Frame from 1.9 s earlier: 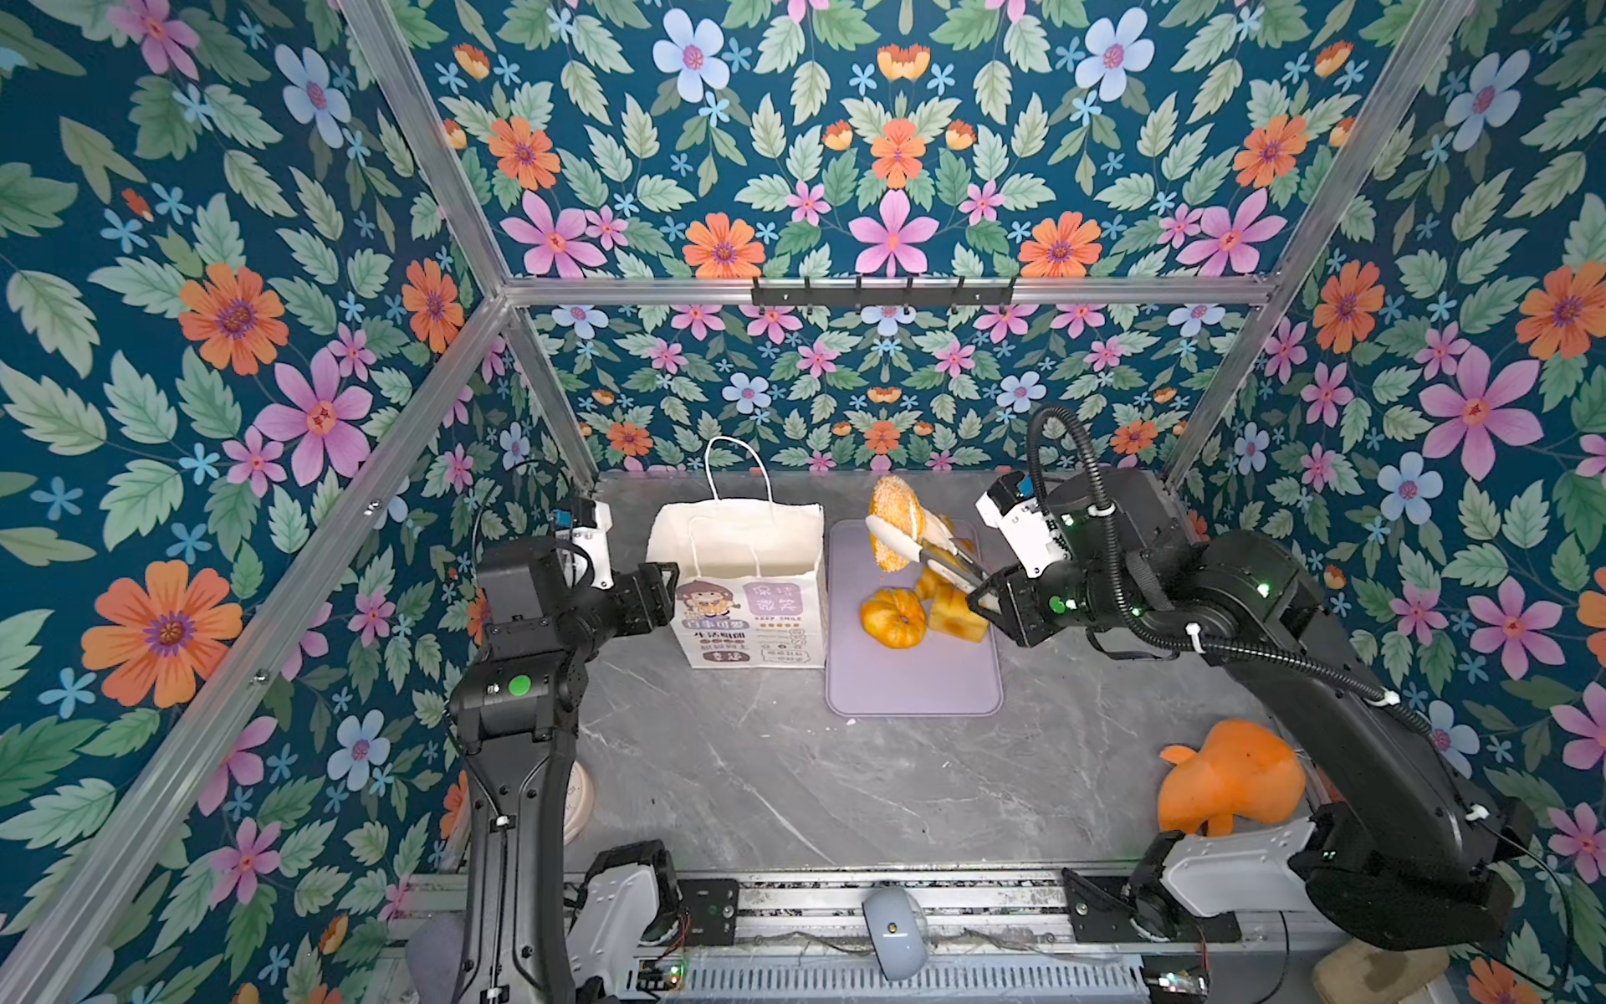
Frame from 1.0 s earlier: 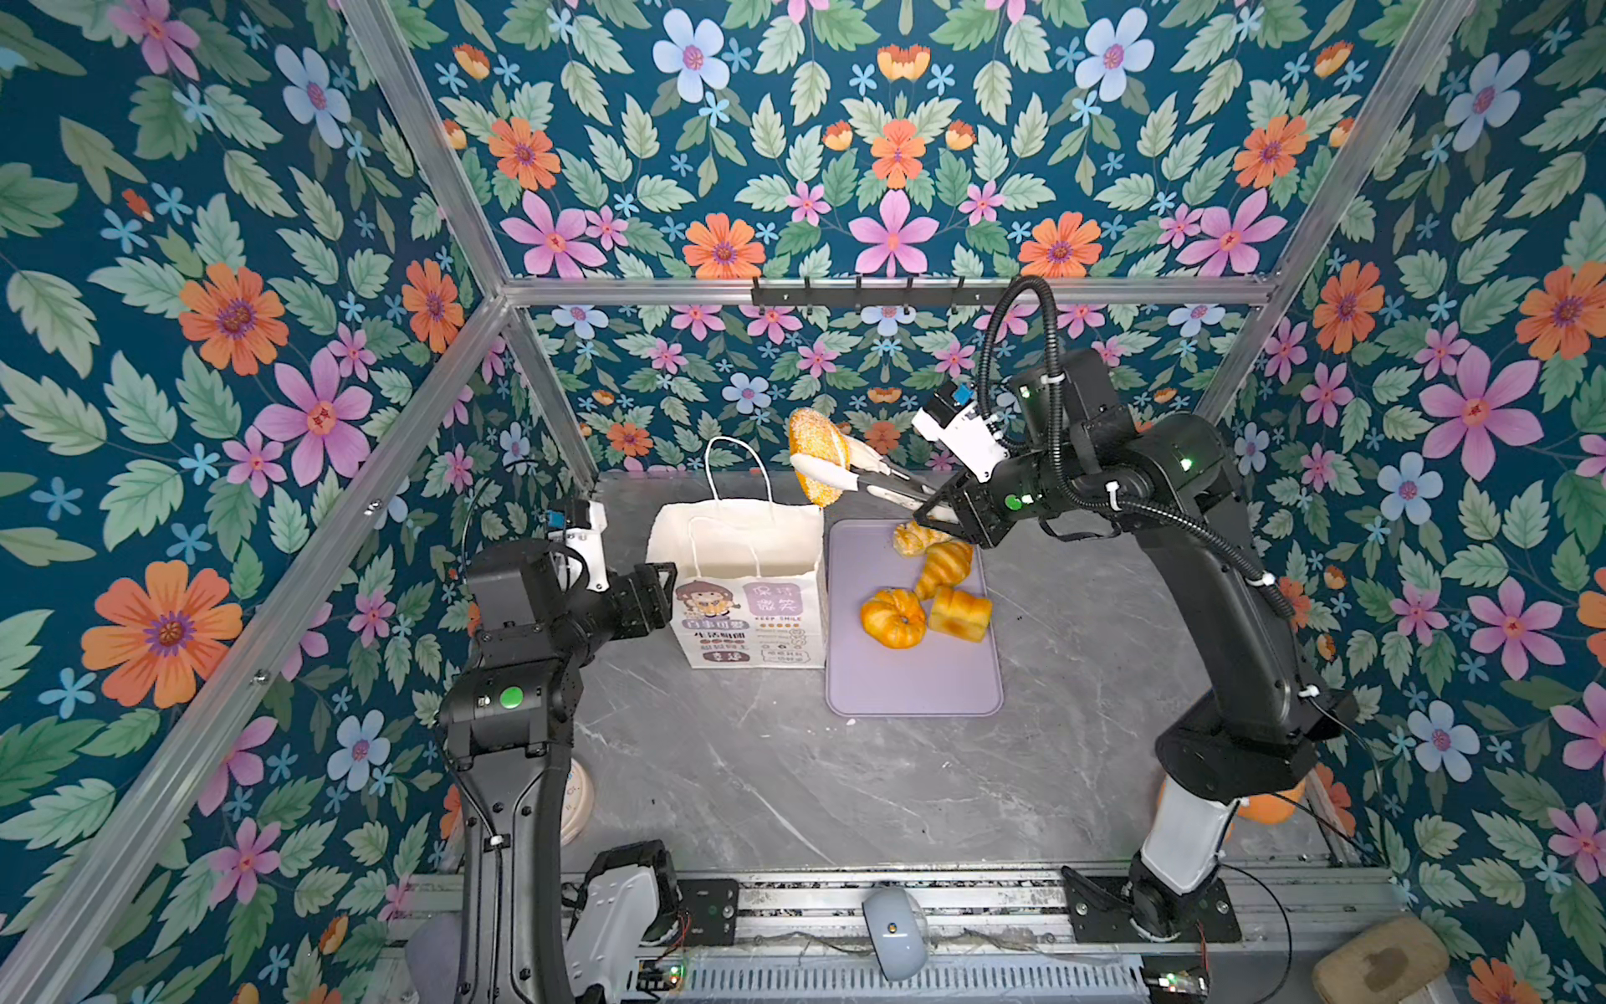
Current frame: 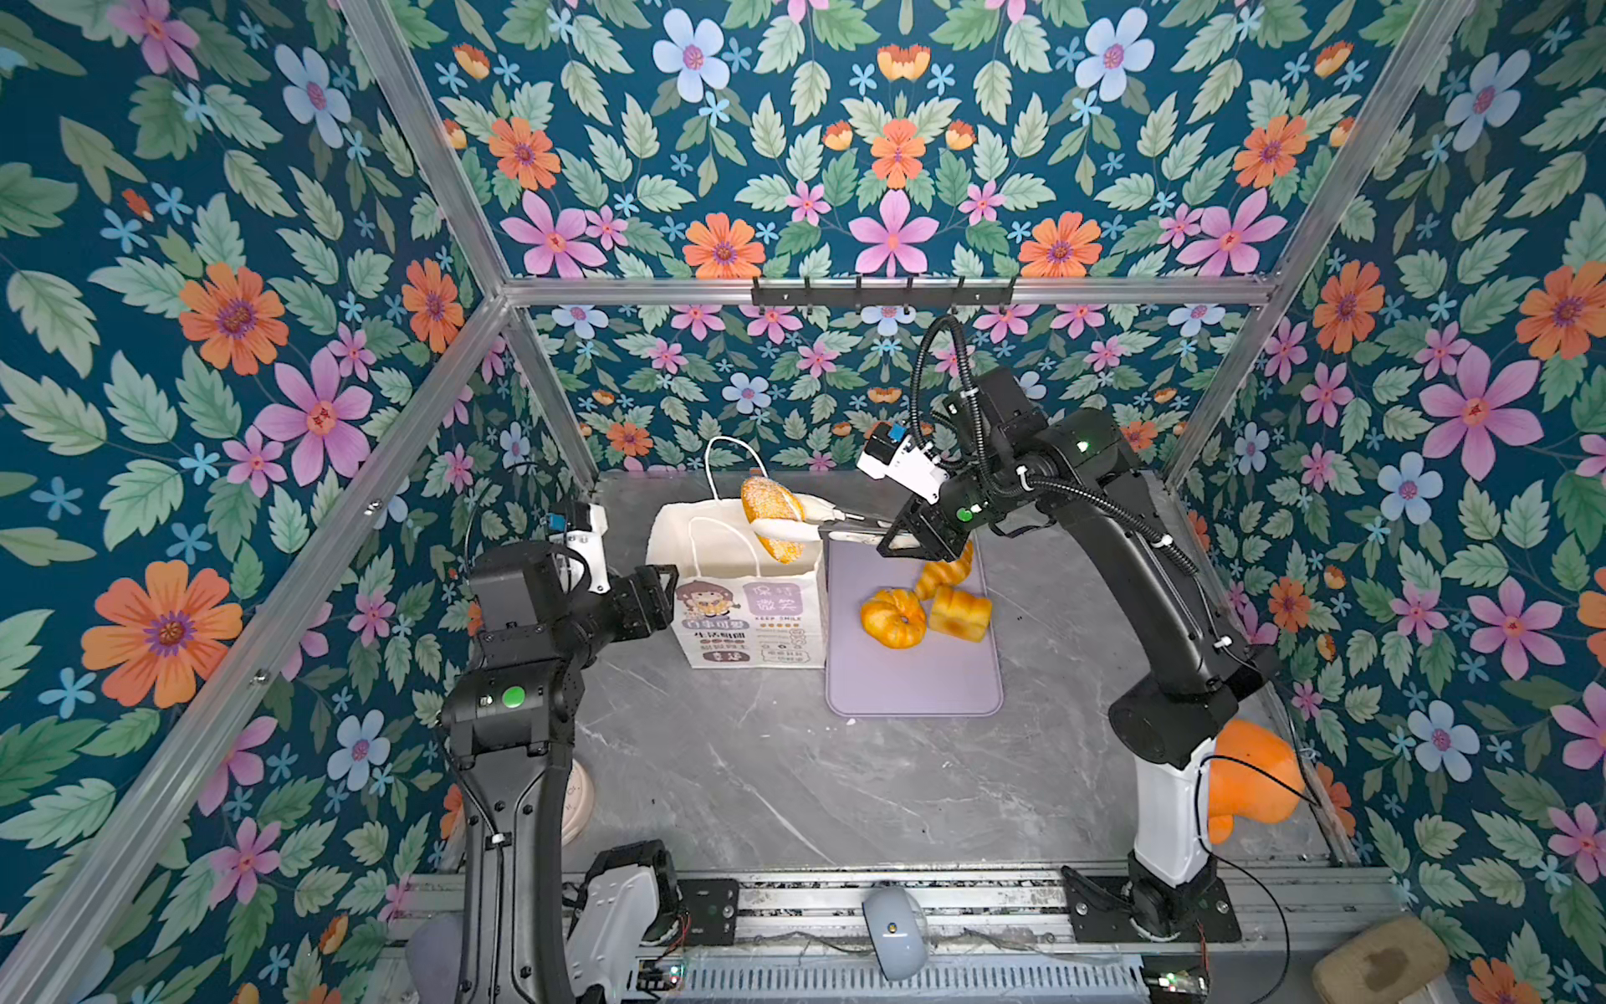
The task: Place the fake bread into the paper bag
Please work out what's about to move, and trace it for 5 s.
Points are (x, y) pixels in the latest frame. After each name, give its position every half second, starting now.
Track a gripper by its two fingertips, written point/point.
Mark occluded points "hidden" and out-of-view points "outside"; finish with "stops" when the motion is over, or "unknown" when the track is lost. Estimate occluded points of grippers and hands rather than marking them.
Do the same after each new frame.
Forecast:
robot's right gripper: (881, 548)/(889, 535) (871, 560)/(878, 545) (861, 564)/(869, 547) (856, 567)/(867, 543) (860, 560)/(870, 536) (885, 554)/(896, 528) (941, 590)/(955, 563) (974, 625)/(990, 604) (1005, 623)/(1022, 604) (1028, 626)/(1047, 606) (1021, 628)/(1039, 609)

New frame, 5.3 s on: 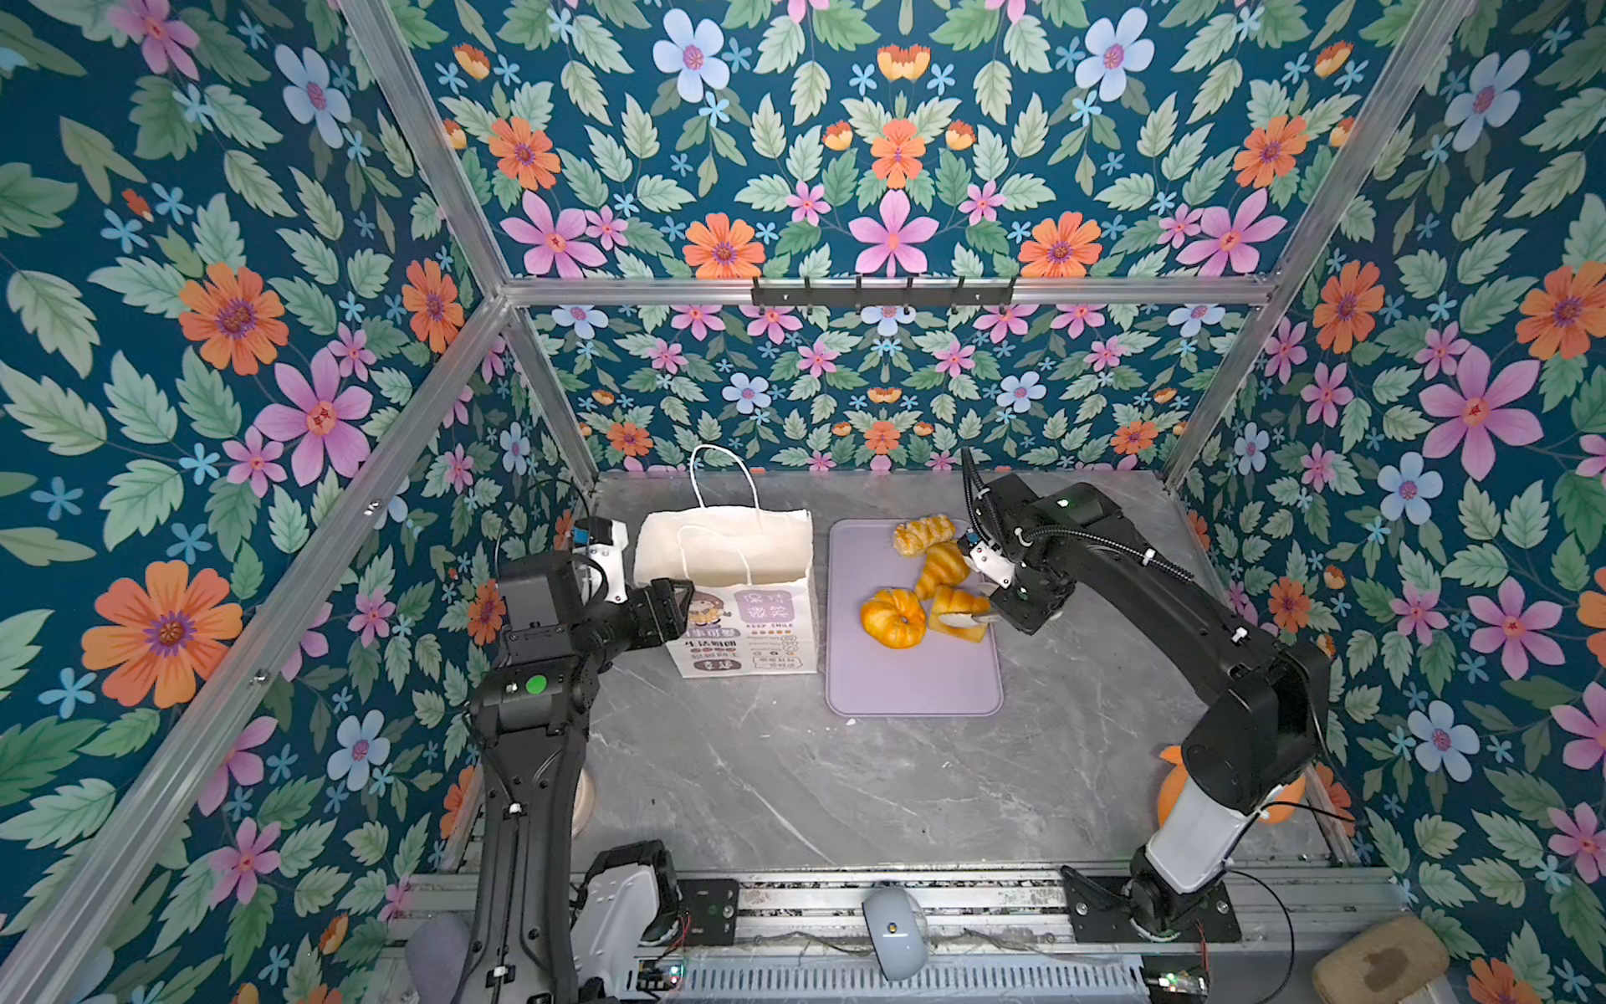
rectangular bread roll: (959, 615) (957, 615) (955, 614) (949, 606) (912, 558) (867, 505) (822, 500) (785, 511) (769, 526) (758, 542) (751, 550)
robot's right gripper: (1019, 626)/(1037, 607) (1013, 630)/(1030, 612) (1011, 630)/(1025, 616) (1010, 623)/(1023, 611) (999, 591)/(1012, 578) (977, 545)/(989, 530) (941, 532)/(951, 516) (901, 544)/(909, 526) (880, 547)/(888, 529) (864, 561)/(870, 545) (854, 564)/(861, 547)

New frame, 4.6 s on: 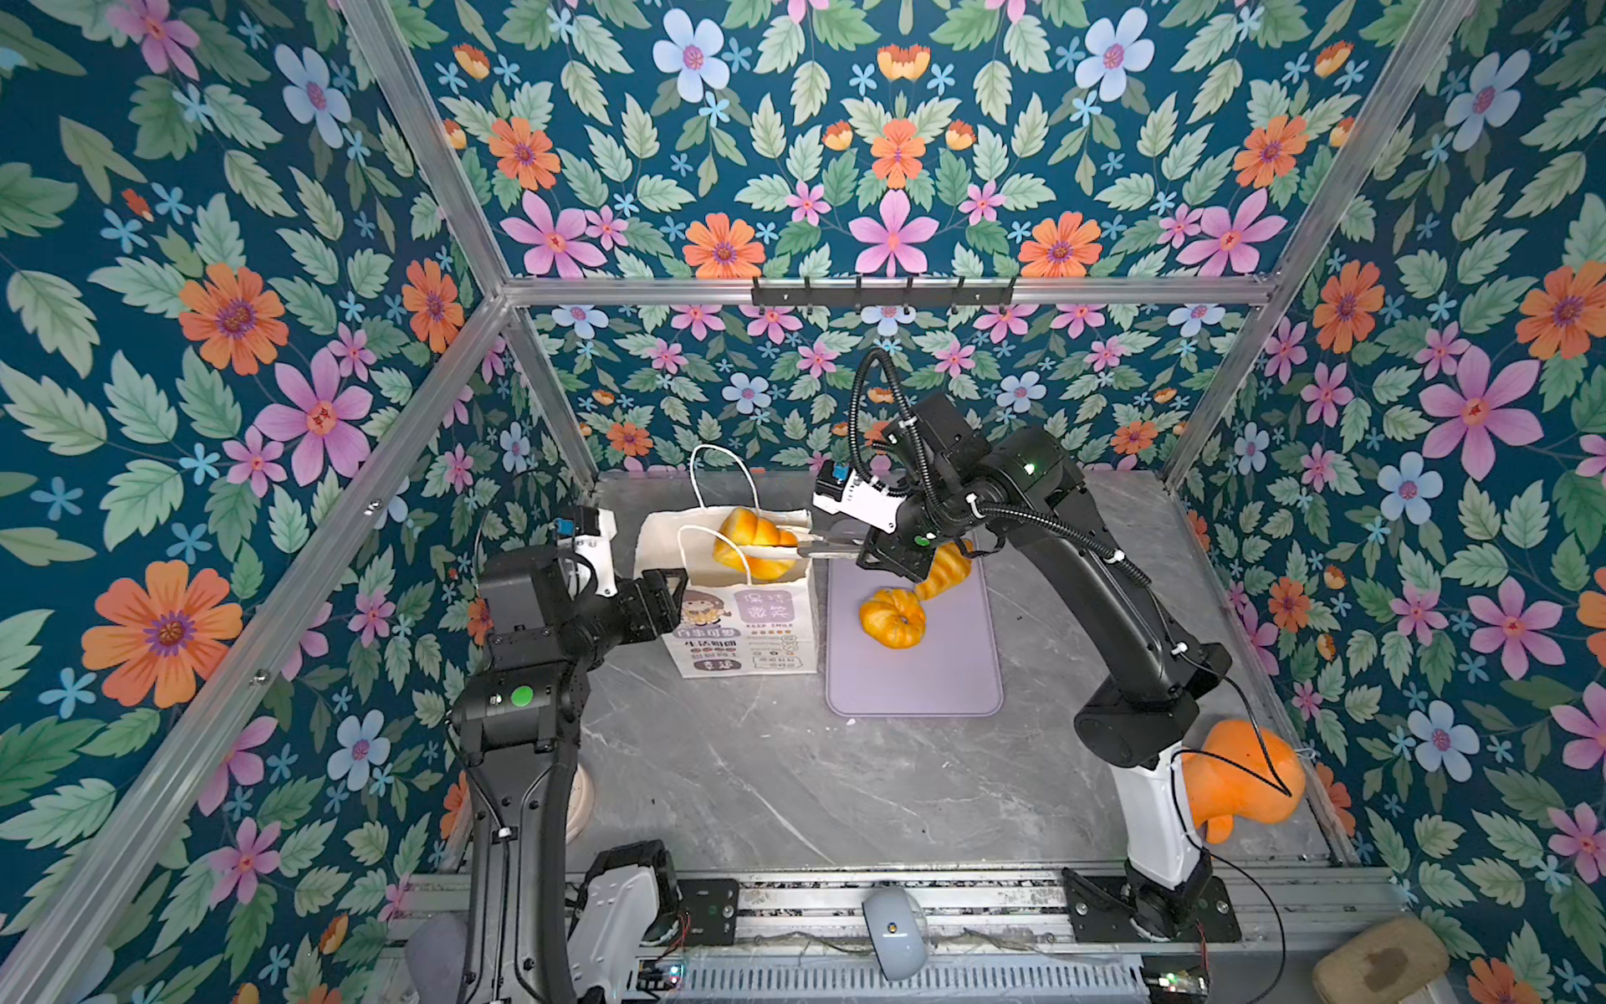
robot's right gripper: (861, 562)/(868, 546) (853, 566)/(861, 546) (850, 569)/(859, 545) (850, 564)/(859, 540) (870, 543)/(881, 516) (920, 560)/(933, 532) (979, 586)/(997, 566) (982, 643)/(1002, 628) (957, 656)/(977, 641) (944, 663)/(964, 646) (933, 659)/(953, 641)

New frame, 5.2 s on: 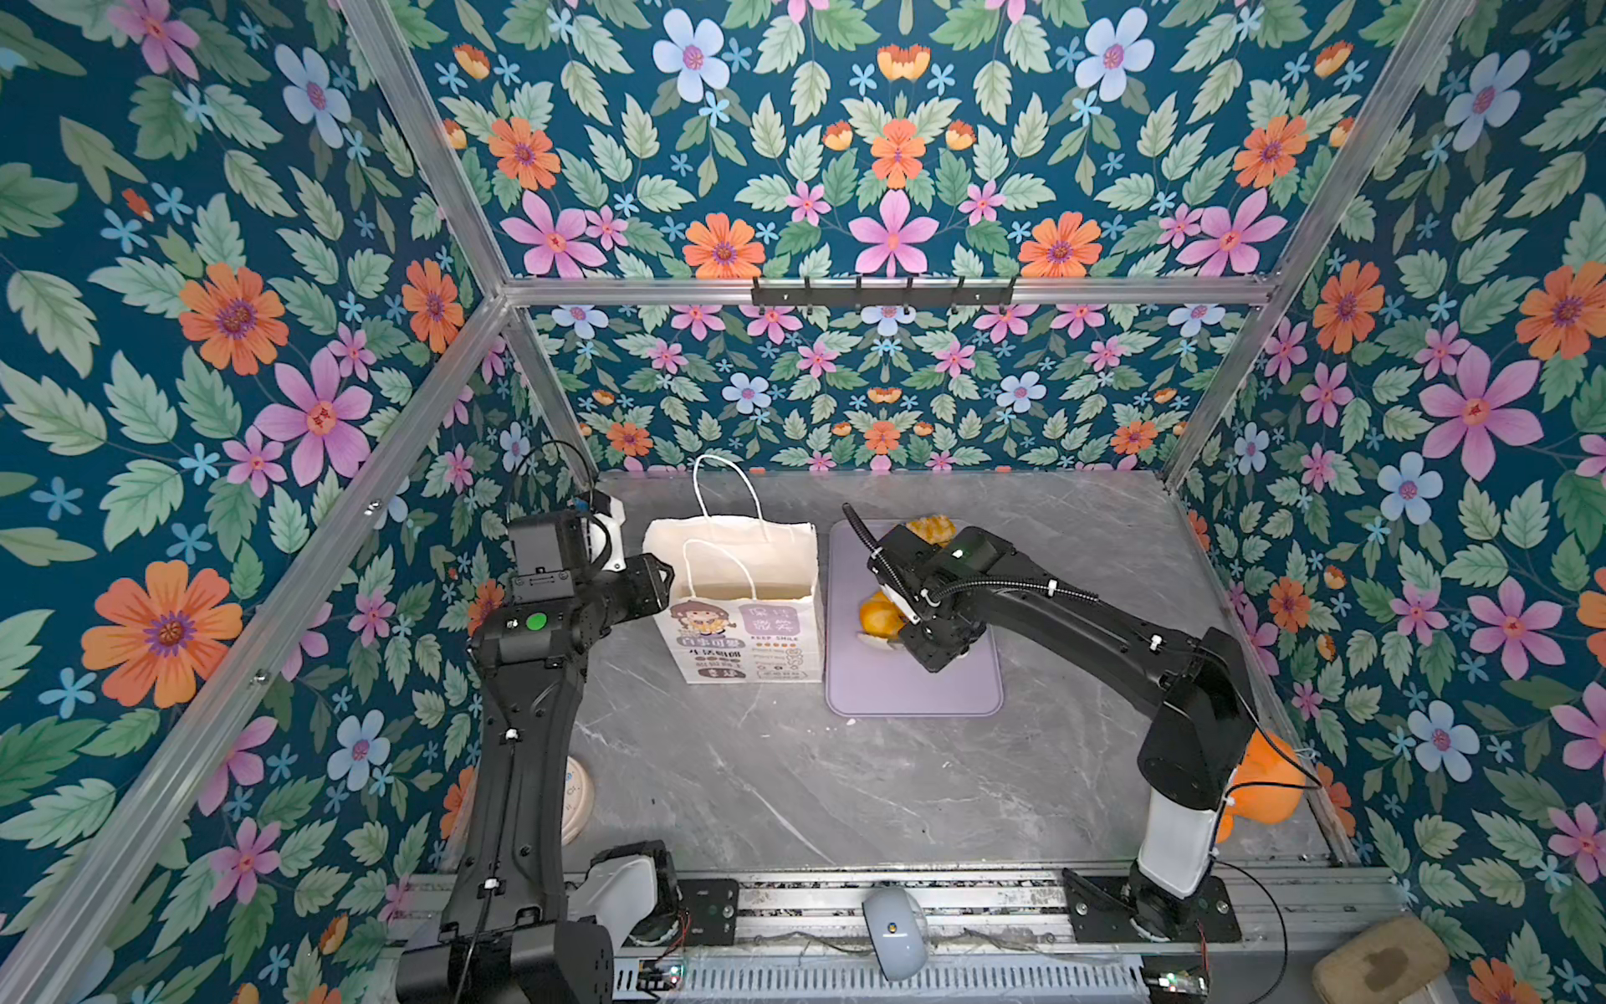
round bun: (893, 617) (895, 616) (896, 606) (883, 566) (869, 491) (826, 465) (782, 455) (741, 496) (739, 525) (738, 541) (738, 555)
robot's right gripper: (930, 658)/(950, 640) (935, 661)/(951, 647) (939, 656)/(952, 645) (937, 624)/(951, 612) (947, 570)/(962, 556) (928, 536)/(942, 521) (897, 543)/(909, 527) (862, 562)/(873, 546) (856, 582)/(866, 567) (849, 591)/(858, 576) (847, 598)/(856, 583)

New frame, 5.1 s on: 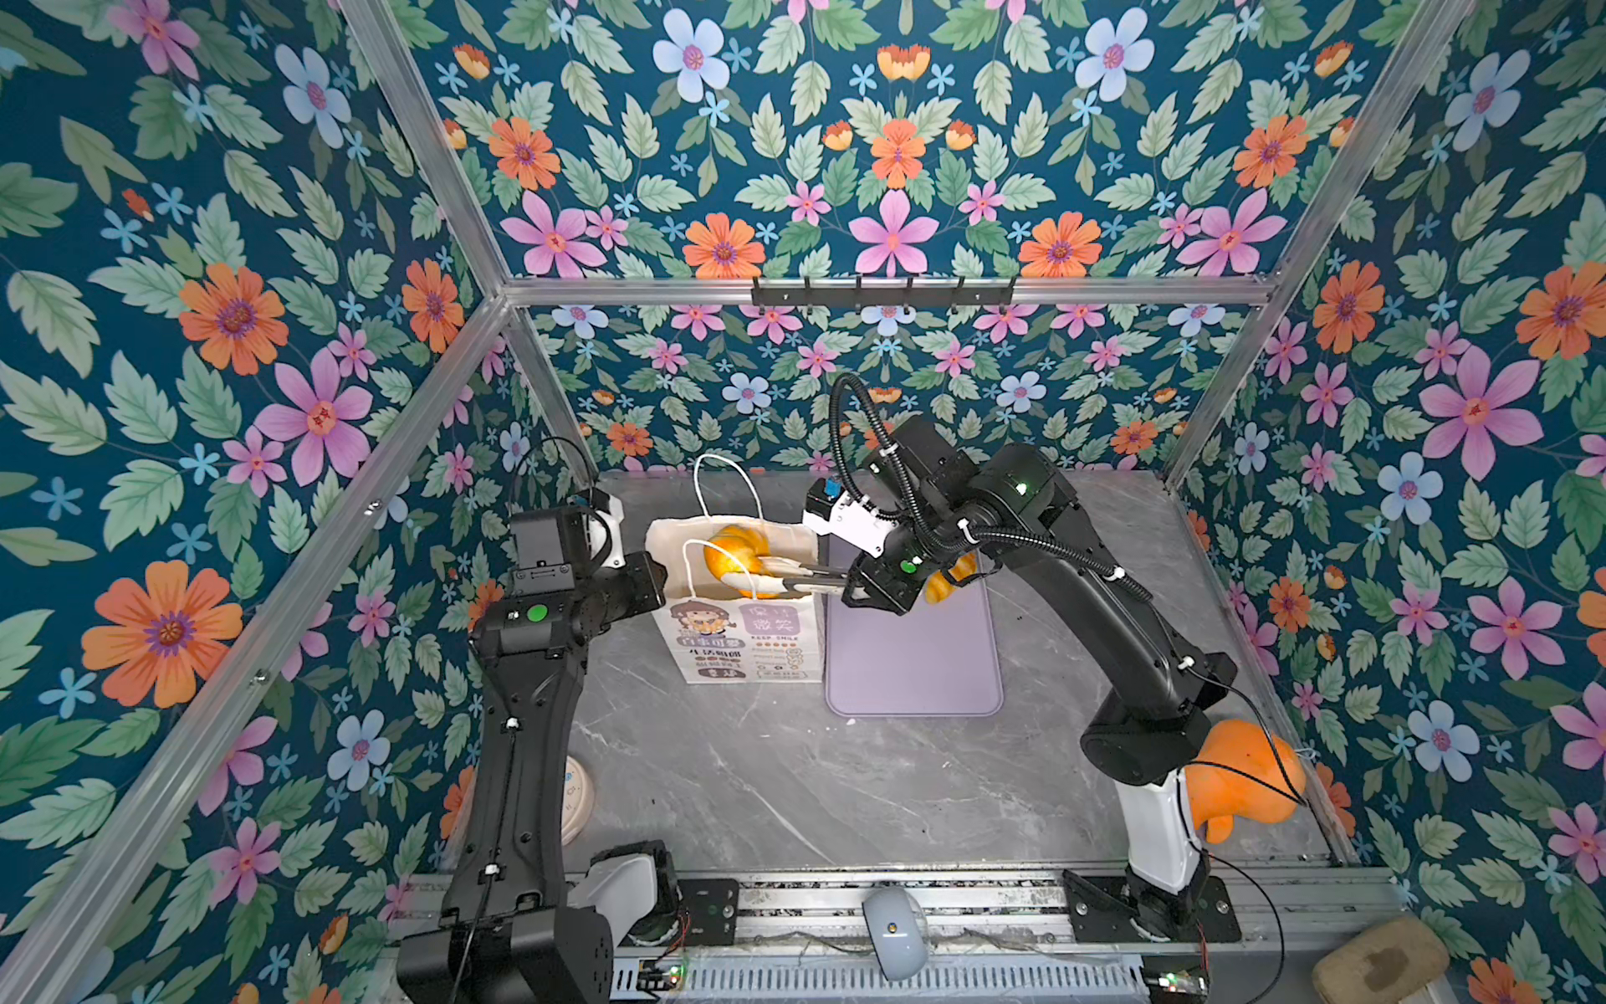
robot's right gripper: (847, 599)/(856, 584) (844, 602)/(854, 588) (840, 607)/(851, 592) (836, 608)/(849, 590) (839, 600)/(852, 582) (857, 584)/(869, 565) (895, 589)/(906, 570) (979, 581)/(994, 571) (999, 583)/(1015, 582) (994, 583)/(1013, 584) (976, 597)/(999, 598)

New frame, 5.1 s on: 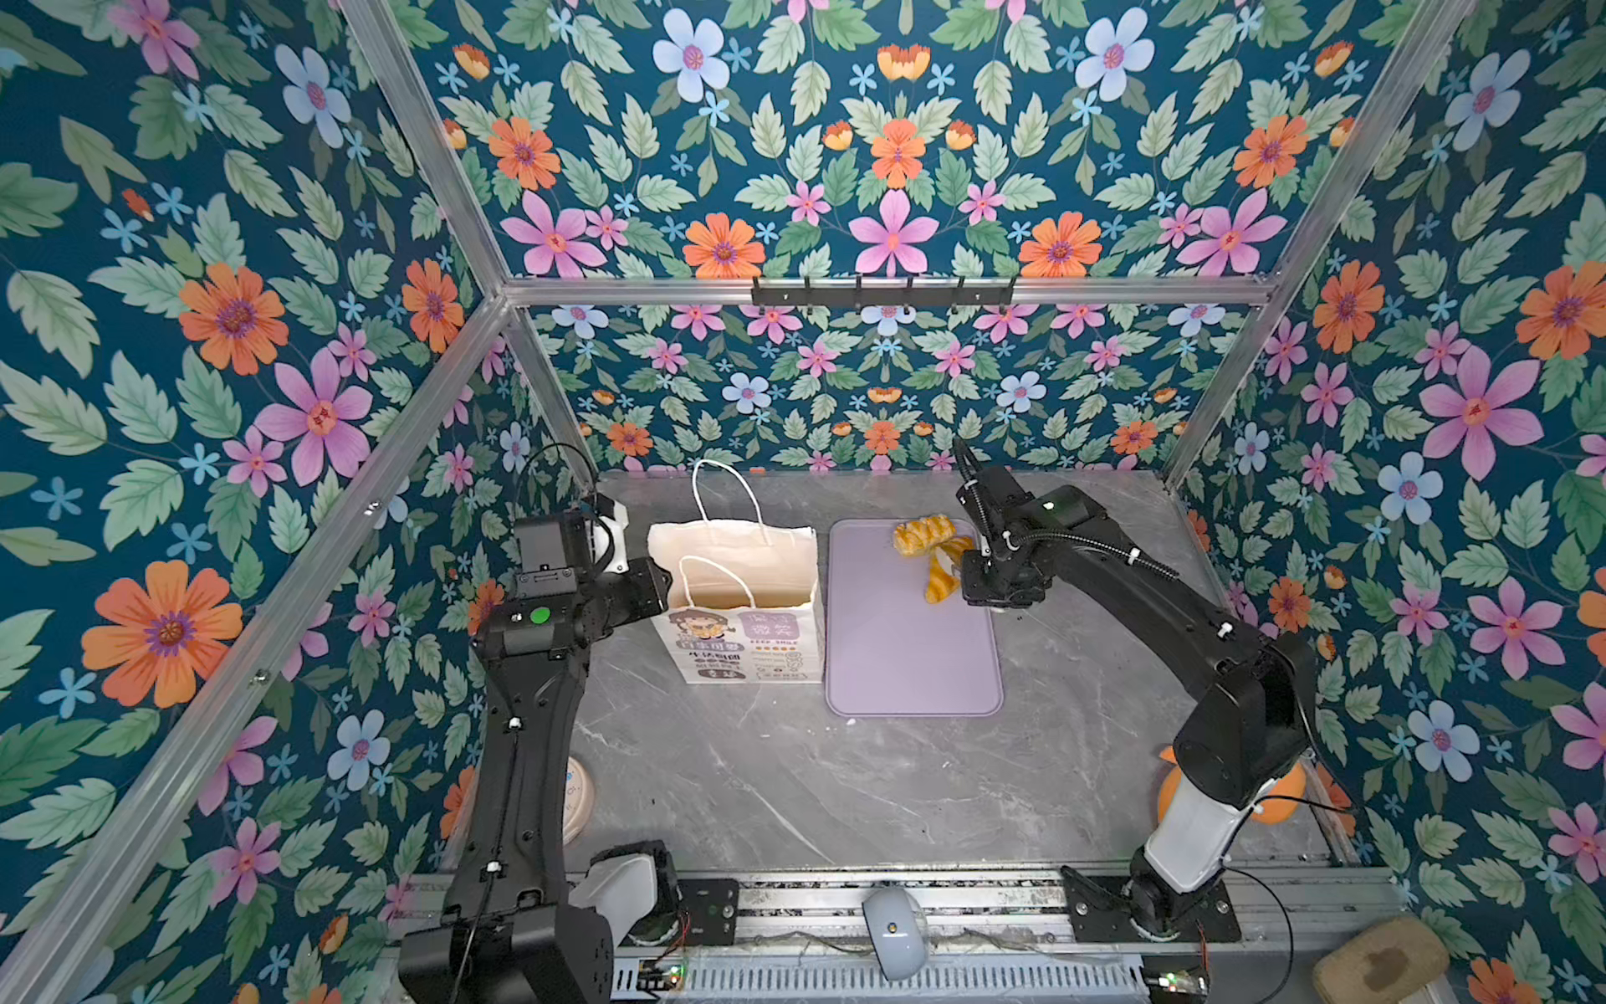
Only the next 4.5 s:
croissant: (949, 570) (949, 570) (947, 570) (946, 571) (944, 572) (944, 572) (944, 572) (939, 591) (916, 621) (909, 629)
robot's right gripper: (973, 598)/(997, 599) (965, 599)/(990, 602) (961, 598)/(987, 601) (957, 596)/(984, 598) (955, 597)/(979, 599) (952, 597)/(976, 599) (955, 596)/(975, 597) (953, 614)/(971, 611) (943, 642)/(961, 636) (936, 654)/(958, 645)

